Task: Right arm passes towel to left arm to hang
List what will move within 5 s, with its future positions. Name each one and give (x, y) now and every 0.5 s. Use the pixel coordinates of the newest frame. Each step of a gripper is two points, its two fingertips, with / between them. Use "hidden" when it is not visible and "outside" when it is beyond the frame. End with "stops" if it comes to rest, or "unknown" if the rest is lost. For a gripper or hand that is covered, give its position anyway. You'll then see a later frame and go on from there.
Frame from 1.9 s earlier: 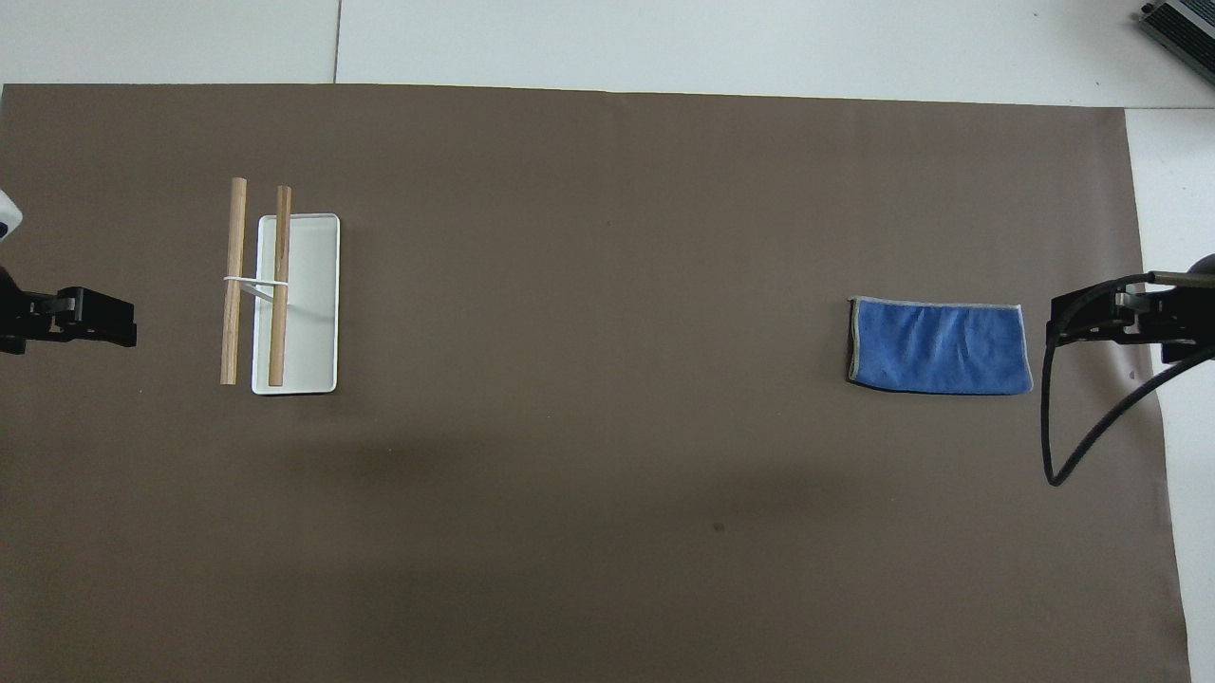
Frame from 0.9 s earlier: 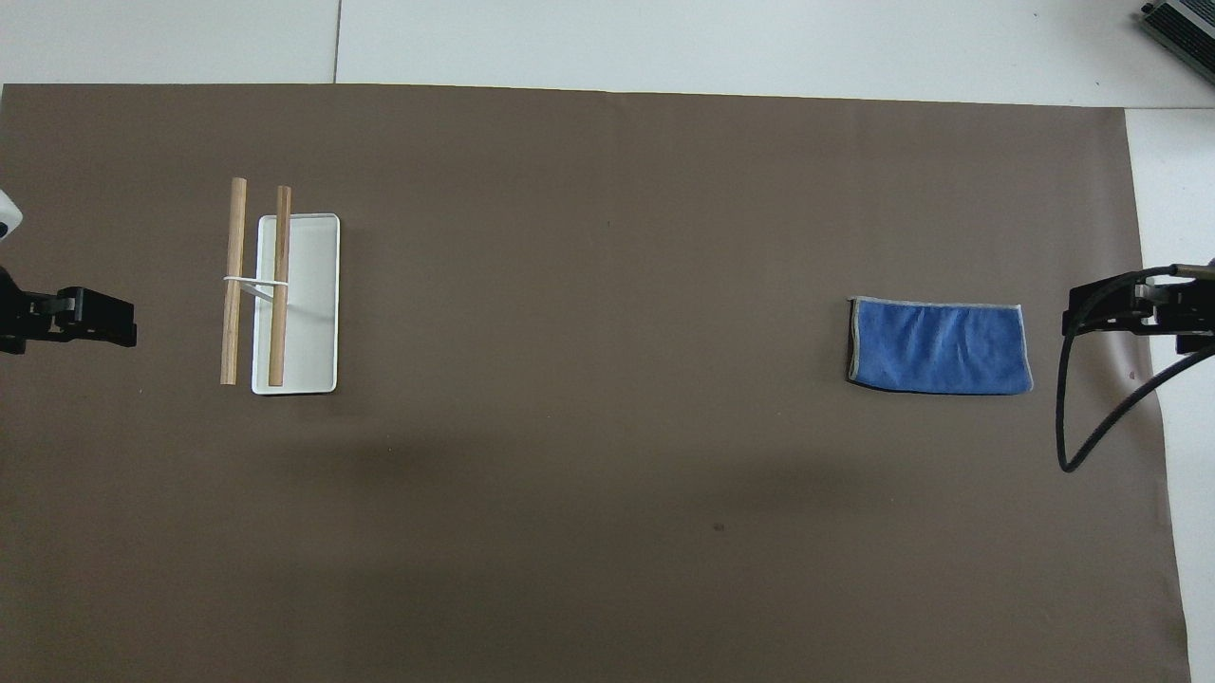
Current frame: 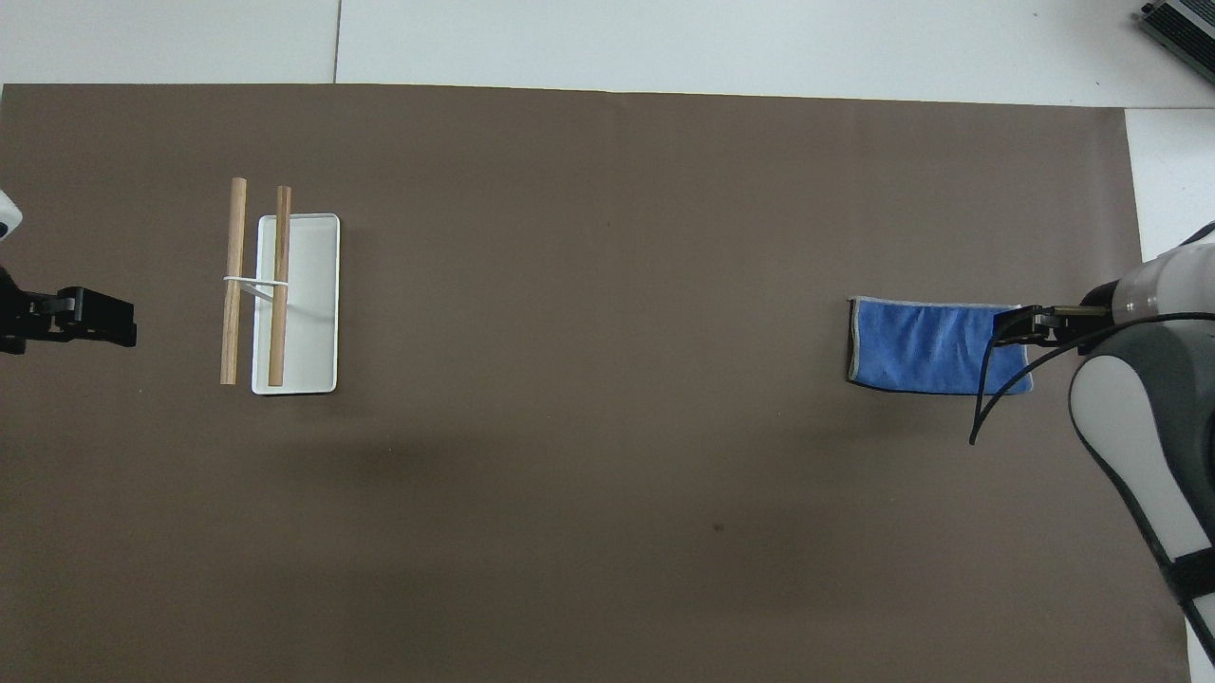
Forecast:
blue towel: (940, 347) (940, 347) (940, 347) (940, 347) (940, 347) (942, 345) (942, 345) (935, 325) (844, 295) (755, 270) (707, 263)
robot's left gripper: (124, 334)/(19, 341) (124, 334)/(19, 341) (124, 334)/(19, 341) (124, 334)/(19, 341) (124, 334)/(19, 341) (124, 334)/(19, 341) (124, 334)/(19, 341) (124, 334)/(19, 341) (124, 334)/(19, 341) (124, 334)/(19, 341) (166, 335)/(60, 336)
robot's right gripper: (1081, 345)/(1000, 337) (1015, 338)/(945, 332) (988, 343)/(922, 339) (974, 350)/(911, 346) (968, 348)/(914, 347) (945, 347)/(935, 347) (957, 331)/(946, 331) (959, 305)/(948, 304) (882, 279)/(872, 275) (775, 269)/(768, 262) (699, 254)/(693, 244)

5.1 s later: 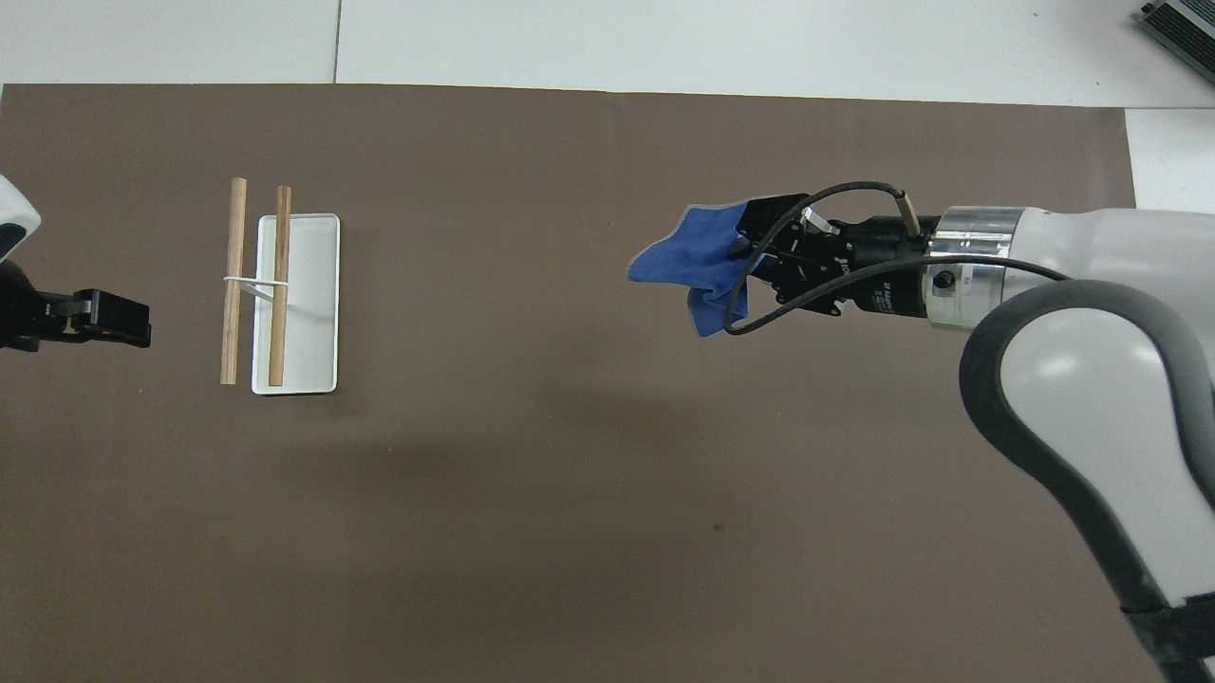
blue towel: (699, 262) (610, 276) (586, 291) (559, 309) (527, 334) (521, 340) (524, 340) (527, 343) (515, 365) (476, 347) (370, 322)
robot's left gripper: (190, 335)/(84, 338) (305, 299)/(223, 354) (389, 264)/(334, 347) (462, 240)/(430, 331) (482, 254)/(454, 345) (497, 271)/(477, 345) (492, 304)/(490, 315) (488, 312)/(487, 314) (487, 312)/(486, 313) (449, 298)/(448, 300) (320, 296)/(319, 298)
robot's right gripper: (681, 253)/(675, 243) (640, 269)/(635, 258) (617, 284)/(612, 273) (577, 310)/(571, 299) (552, 328)/(545, 317) (549, 330)/(542, 319) (549, 330)/(542, 319) (550, 331)/(542, 318) (575, 351)/(540, 298) (659, 367)/(600, 318) (766, 385)/(693, 352)

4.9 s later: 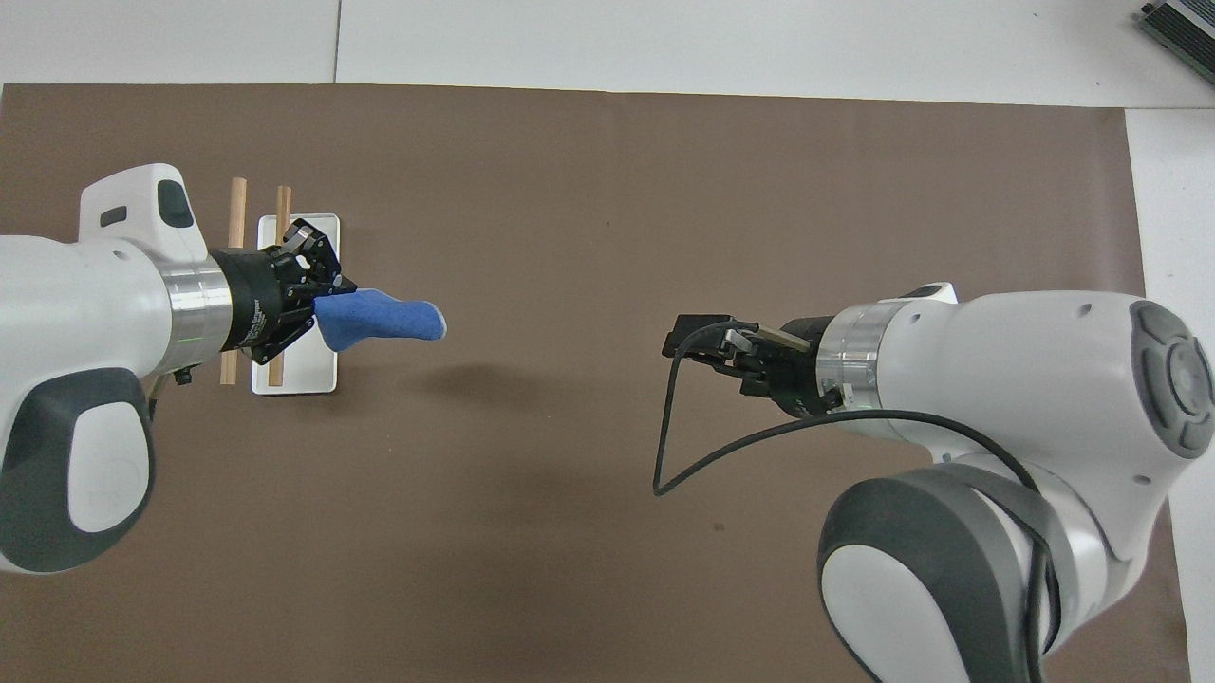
blue towel: (376, 319) (355, 331) (314, 306) (263, 268) (245, 259) (247, 271) (253, 282) (262, 286) (264, 286) stops
robot's left gripper: (345, 284)/(344, 286) (316, 306)/(315, 307) (284, 258)/(283, 260) (175, 206)/(175, 208) (162, 199)/(162, 200) (152, 242)/(152, 244) (165, 292)/(165, 294) (183, 305)/(182, 307) (191, 300)/(190, 306) (176, 275)/(165, 322) (122, 233)/(106, 290)
robot's right gripper: (741, 381)/(670, 345) (836, 386)/(758, 354) (983, 370)/(892, 346) (1085, 335)/(984, 320) (1143, 295)/(1036, 277) (1147, 274)/(1040, 255) (1138, 322)/(1030, 305) (1130, 333)/(1023, 320) (1136, 335)/(1030, 321) stops

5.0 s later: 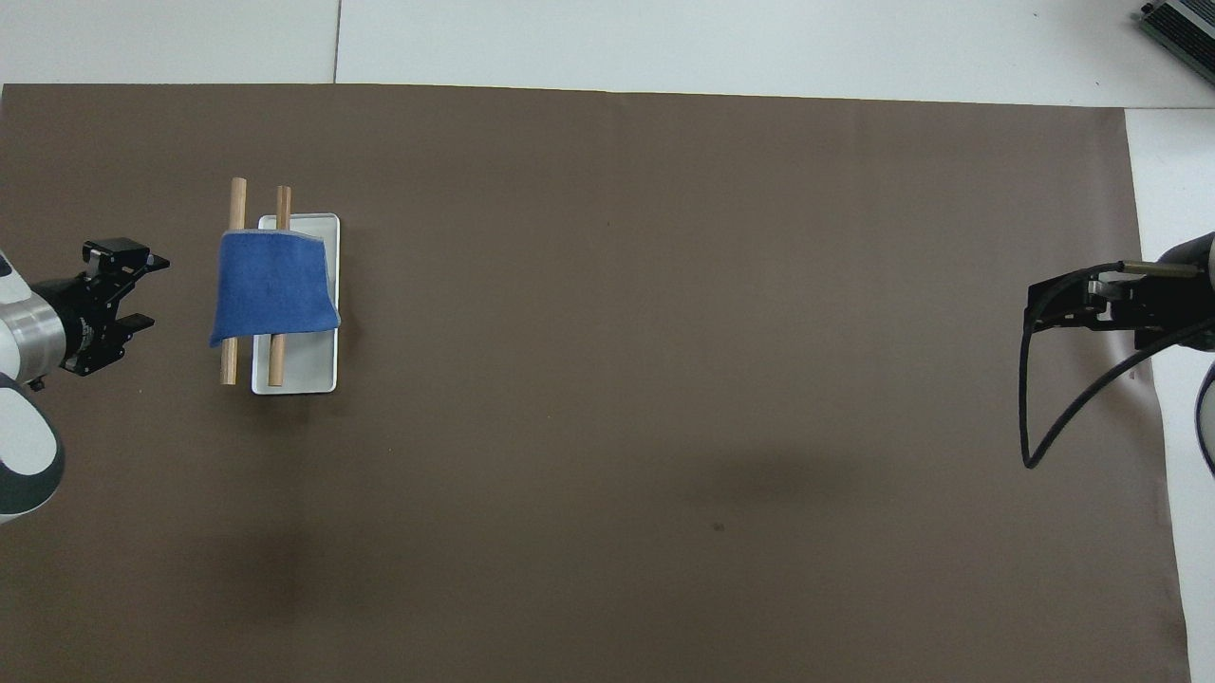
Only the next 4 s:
robot's left gripper: (120, 232)/(103, 289) (35, 222)/(2, 282) outside (4, 266)/outside (46, 278)/outside (45, 294)/outside (40, 317)/outside (37, 340)/outside (36, 339)/outside

